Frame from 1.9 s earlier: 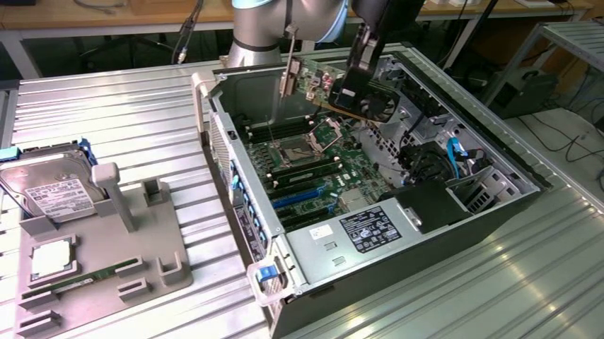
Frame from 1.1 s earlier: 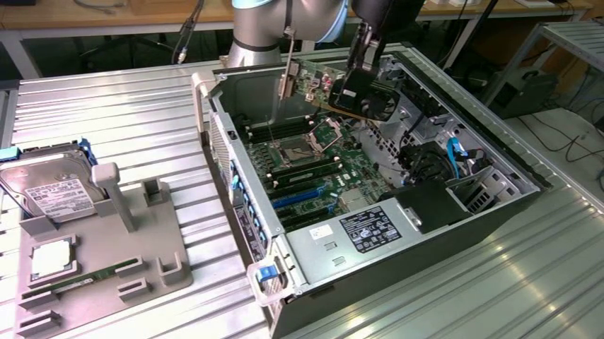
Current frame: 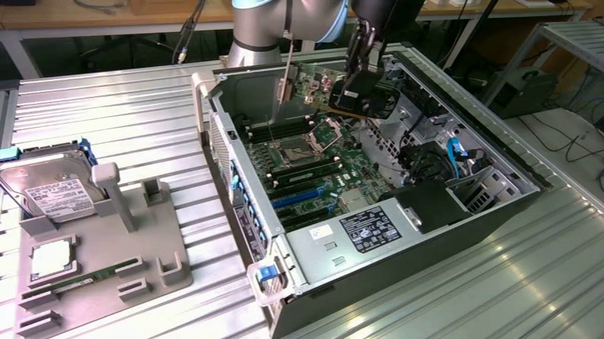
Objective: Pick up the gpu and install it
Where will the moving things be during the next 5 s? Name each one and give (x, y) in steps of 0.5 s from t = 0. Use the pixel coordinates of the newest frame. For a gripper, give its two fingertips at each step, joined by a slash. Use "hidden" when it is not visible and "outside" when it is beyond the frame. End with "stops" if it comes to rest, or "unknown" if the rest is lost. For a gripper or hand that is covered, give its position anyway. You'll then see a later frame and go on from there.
graphics card: (340, 90) (340, 91) (340, 92) (340, 92) (340, 93) (340, 94) (340, 96) (340, 98) (340, 99) (339, 102) (339, 106)
gripper: (345, 97)/(345, 105) (345, 97)/(345, 105) (344, 97)/(345, 106) (344, 98)/(346, 106) (343, 98)/(346, 107) (343, 99)/(348, 108) (343, 99)/(349, 108) (343, 100)/(350, 108) (344, 101)/(350, 109) (343, 105)/(349, 113) (341, 109)/(348, 117)

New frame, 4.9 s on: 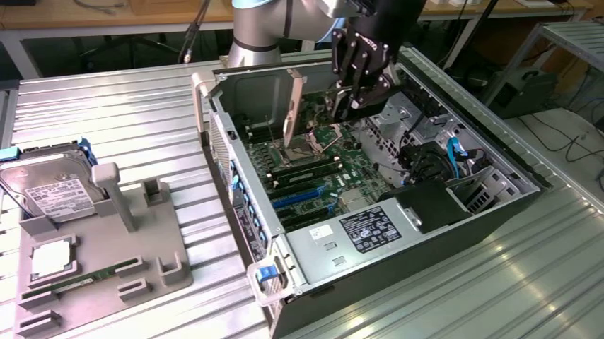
graphics card: (339, 105) (338, 108) (337, 111) (336, 113) (335, 115) (335, 117) (334, 118) (334, 120) (333, 122) (334, 124) (335, 127)
gripper: (342, 108)/(348, 116) (341, 111)/(347, 120) (340, 114)/(346, 122) (339, 117)/(345, 125) (338, 118)/(344, 126) (337, 120)/(343, 129) (337, 122)/(343, 130) (337, 122)/(342, 131) (337, 122)/(342, 131) (337, 124)/(343, 132) (338, 128)/(344, 136)

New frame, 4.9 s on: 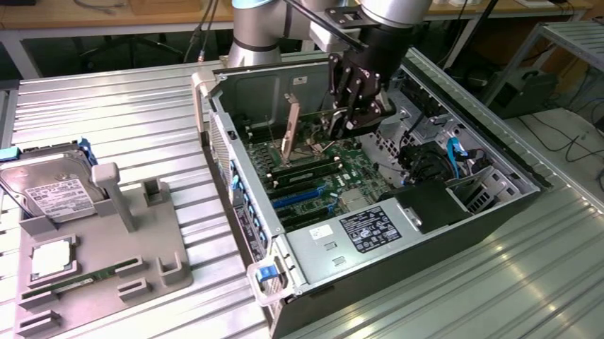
graphics card: (335, 126) (334, 129) (328, 135) (317, 146) (305, 157) (304, 159) (302, 163) (299, 166) (297, 168) stops
gripper: (338, 127)/(344, 135) (337, 130)/(343, 138) (334, 133)/(340, 141) (312, 154)/(317, 162) (310, 163)/(315, 172) (310, 166)/(315, 175) (308, 168)/(313, 177) (307, 171)/(312, 180) (306, 174)/(310, 182) stops

